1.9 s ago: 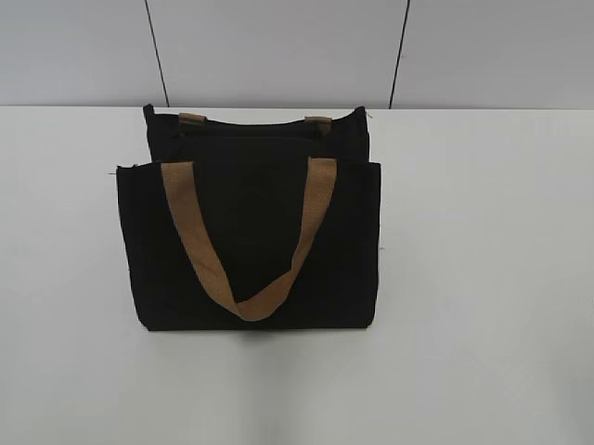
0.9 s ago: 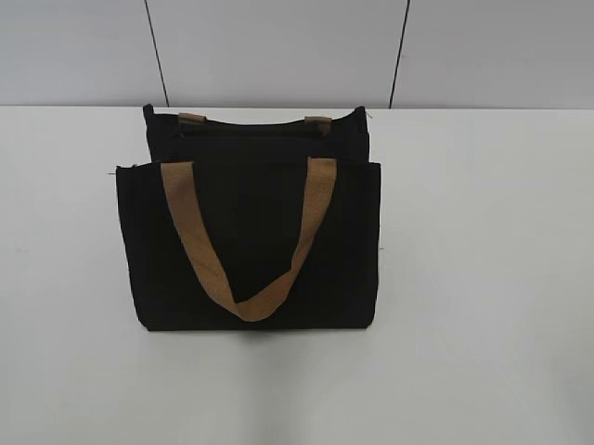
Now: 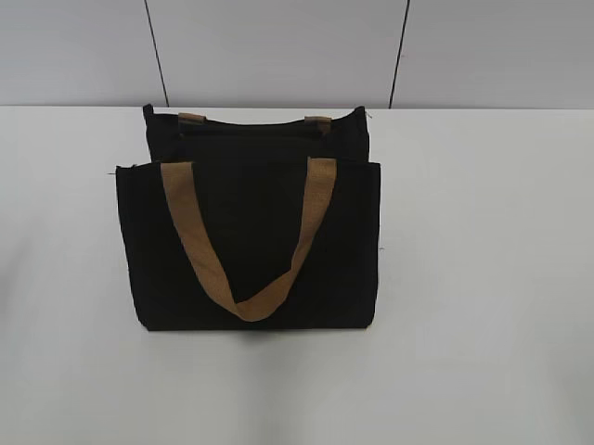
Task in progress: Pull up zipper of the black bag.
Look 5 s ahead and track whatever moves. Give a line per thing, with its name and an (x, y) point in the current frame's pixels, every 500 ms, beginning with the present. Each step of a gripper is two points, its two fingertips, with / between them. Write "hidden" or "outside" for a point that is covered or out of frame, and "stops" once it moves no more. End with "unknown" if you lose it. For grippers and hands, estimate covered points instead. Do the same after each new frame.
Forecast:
robot's left gripper: outside (54, 187)/(78, 198) (123, 215)/(131, 231) (166, 234)/(171, 252) (185, 221)/(187, 226) (141, 181)/(142, 182) (107, 131)/(108, 133) (99, 94)/(100, 96) (92, 61)/(93, 62) (92, 54)/(93, 55) (98, 55)/(99, 56)
robot's right gripper: outside outside outside outside outside outside outside outside (318, 119)/(372, 101) (111, 101)/(159, 104) (122, 137)/(157, 137)

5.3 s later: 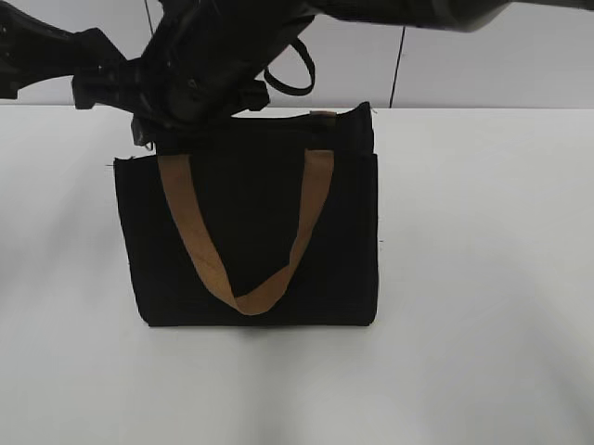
black tote bag with brown handles: (251, 218) (254, 218) (248, 215) (244, 214) (241, 214) (235, 217) (227, 224) stops
robot's left gripper: (99, 56)/(100, 57) (100, 59)/(101, 60) (75, 38)/(76, 39) (75, 38)/(76, 39) (75, 38)/(76, 39) (75, 43)/(76, 44) stops
robot's right gripper: (138, 134)/(152, 133) (151, 83)/(151, 83) (161, 91)/(169, 90) (141, 133)/(165, 125) (147, 126)/(149, 125) (154, 119)/(156, 117) (136, 142)/(140, 140) (130, 153)/(148, 145) (131, 150)/(151, 139) (132, 144)/(159, 128) (110, 158)/(137, 142)

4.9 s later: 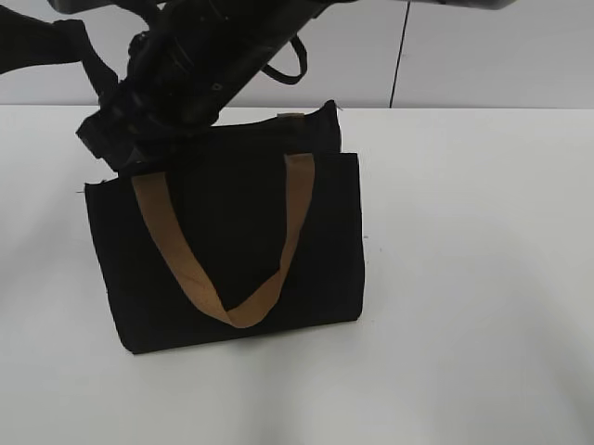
robot's left gripper: (79, 45)/(80, 45) (80, 45)/(81, 46) (80, 45)/(81, 46) (81, 45)/(81, 46) (82, 46)/(83, 46) (79, 40)/(80, 40) (40, 76)/(41, 76) (9, 114)/(10, 114) (4, 132)/(6, 132) (4, 133)/(5, 133) outside/(20, 136)
robot's right gripper: (110, 157)/(138, 139) (111, 173)/(134, 158) (116, 156)/(116, 156) (108, 147)/(110, 146) (96, 139)/(105, 136) (118, 164)/(118, 164) (169, 137)/(169, 137) (143, 131)/(143, 131) (205, 152)/(205, 152) (328, 133)/(328, 133) (349, 117)/(375, 101)

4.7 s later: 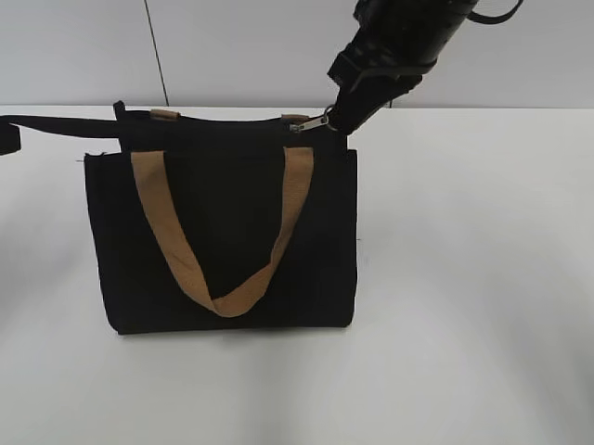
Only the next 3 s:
robot's left gripper: (10, 137)/(11, 137) outside/(13, 135) (2, 118)/(45, 123) outside/(41, 197) outside outside outside
robot's right gripper: (347, 124)/(347, 124) (349, 103)/(390, 78) (424, 34)/(477, 0) outside outside stops

